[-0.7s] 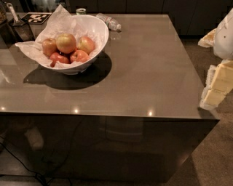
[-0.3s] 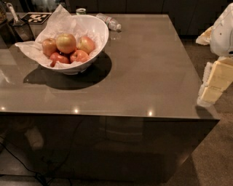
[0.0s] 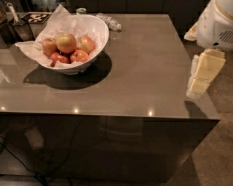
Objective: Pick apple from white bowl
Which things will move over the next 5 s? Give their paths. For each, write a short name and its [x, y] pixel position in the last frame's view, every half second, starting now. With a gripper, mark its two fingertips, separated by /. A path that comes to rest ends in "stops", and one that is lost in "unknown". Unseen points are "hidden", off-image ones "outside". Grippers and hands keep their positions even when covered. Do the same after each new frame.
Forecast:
robot gripper: [192, 97]/[185, 38] [184, 89]/[176, 32] [169, 72]/[163, 16] [156, 56]/[152, 1] [148, 50]/[144, 0] [135, 44]/[130, 0] [115, 37]/[111, 0] [108, 34]/[104, 0] [96, 37]/[92, 0] [86, 40]/[82, 0] [82, 43]/[79, 4]

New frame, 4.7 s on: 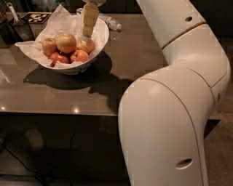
yellow-red apple: [66, 43] [66, 43] [66, 43] [66, 43] [66, 43] [66, 43] [66, 43] [66, 43] [65, 39] [63, 32] [59, 22]
robot gripper: [85, 40]/[82, 0] [80, 45]/[77, 6] [75, 50]/[72, 13] [72, 55]/[69, 19] [71, 58]/[68, 23] [69, 58]/[66, 27] [67, 54]/[66, 34] [67, 54]/[66, 34] [66, 51]/[65, 30] [64, 44]/[63, 23] [61, 35]/[60, 13]

